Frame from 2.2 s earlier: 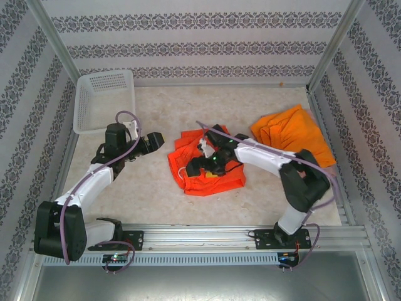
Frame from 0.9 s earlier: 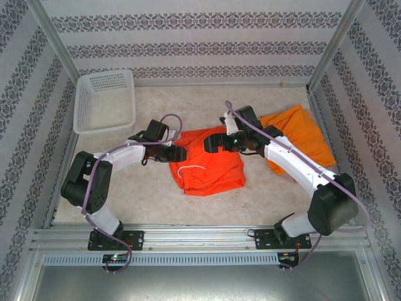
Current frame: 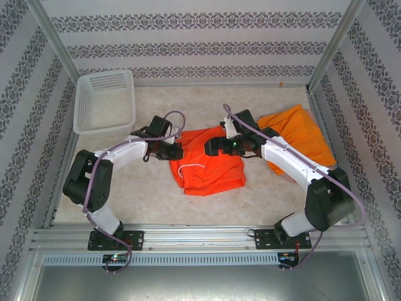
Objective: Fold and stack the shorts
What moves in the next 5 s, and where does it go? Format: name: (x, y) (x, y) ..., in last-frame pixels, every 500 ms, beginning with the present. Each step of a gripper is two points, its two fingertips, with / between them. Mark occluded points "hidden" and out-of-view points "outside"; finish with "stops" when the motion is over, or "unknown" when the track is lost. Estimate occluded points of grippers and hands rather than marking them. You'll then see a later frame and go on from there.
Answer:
robot's left gripper: (182, 156)/(182, 156) (173, 139)/(173, 139) (165, 151)/(167, 151) (161, 148)/(171, 146) (168, 173)/(176, 170) (178, 172)/(178, 172) (173, 185)/(173, 185) (169, 163)/(180, 159) (179, 154)/(189, 148) (174, 154)/(182, 148) (165, 135)/(177, 131)
robot's right gripper: (207, 150)/(225, 150) (206, 159)/(224, 161) (203, 172)/(221, 176) (197, 138)/(214, 142) (187, 131)/(203, 136) (188, 132)/(203, 140) (190, 129)/(204, 139) (192, 120)/(205, 129) (205, 149)/(219, 159) (211, 170)/(224, 181) (214, 148)/(229, 154)

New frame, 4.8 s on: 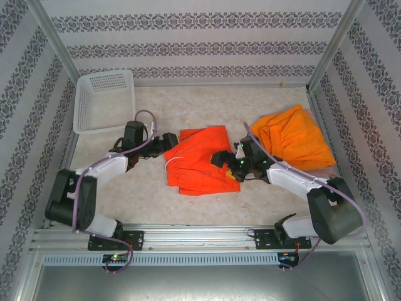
red-orange drawstring shorts: (204, 161) (204, 161) (204, 161) (204, 161) (205, 160) (209, 157) (233, 142) (257, 136) (274, 130) (285, 128) (290, 129)
robot's left gripper: (168, 147)/(179, 141) (172, 152)/(184, 149) (172, 169)/(184, 164) (173, 168)/(184, 164) (173, 167)/(184, 164) (169, 164)/(183, 160) stops
robot's right gripper: (212, 163)/(226, 173) (224, 142)/(241, 142) (226, 145)/(242, 145) (225, 153)/(237, 154) (221, 160)/(226, 160) (228, 151)/(228, 151) (249, 131)/(249, 131) (266, 120)/(266, 120) (285, 112)/(285, 112) (302, 112)/(302, 112) (310, 114)/(310, 114)

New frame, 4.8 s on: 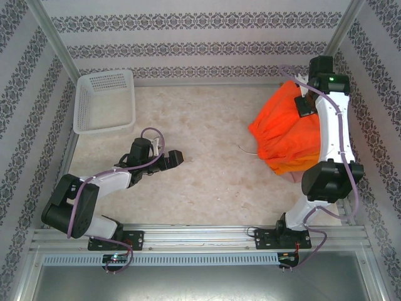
red-orange drawstring shorts: (289, 128) (291, 132) (292, 134) (292, 135) (292, 135) (292, 135) (292, 136) stops
robot's left gripper: (169, 162)/(183, 157) (168, 162)/(183, 157) (168, 160)/(182, 156) (166, 160)/(181, 156) (166, 161)/(181, 157) (165, 162)/(180, 158) (165, 162)/(180, 158) (164, 161)/(179, 157) (148, 146)/(166, 144) (110, 145)/(134, 142) (103, 147)/(126, 143)
robot's right gripper: (310, 110)/(310, 110) (315, 120)/(316, 120) (308, 131)/(320, 128) (297, 106)/(321, 110) (274, 99)/(289, 109) (278, 103)/(290, 116) (262, 93)/(273, 104) (257, 135)/(266, 149) (276, 111)/(292, 120) (279, 130)/(300, 136) (276, 127)/(297, 131)

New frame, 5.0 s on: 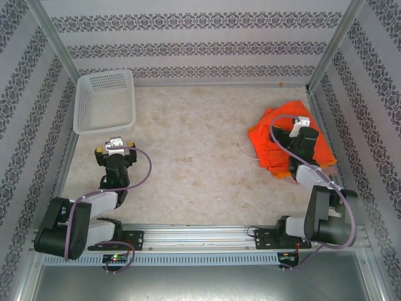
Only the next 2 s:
robot's left gripper: (103, 147)/(126, 143) (105, 147)/(128, 143) (113, 145)/(135, 143) (115, 140)/(137, 139) (115, 141)/(137, 139)
robot's right gripper: (276, 127)/(297, 131) (265, 135)/(285, 136) (258, 136)/(278, 135) stops

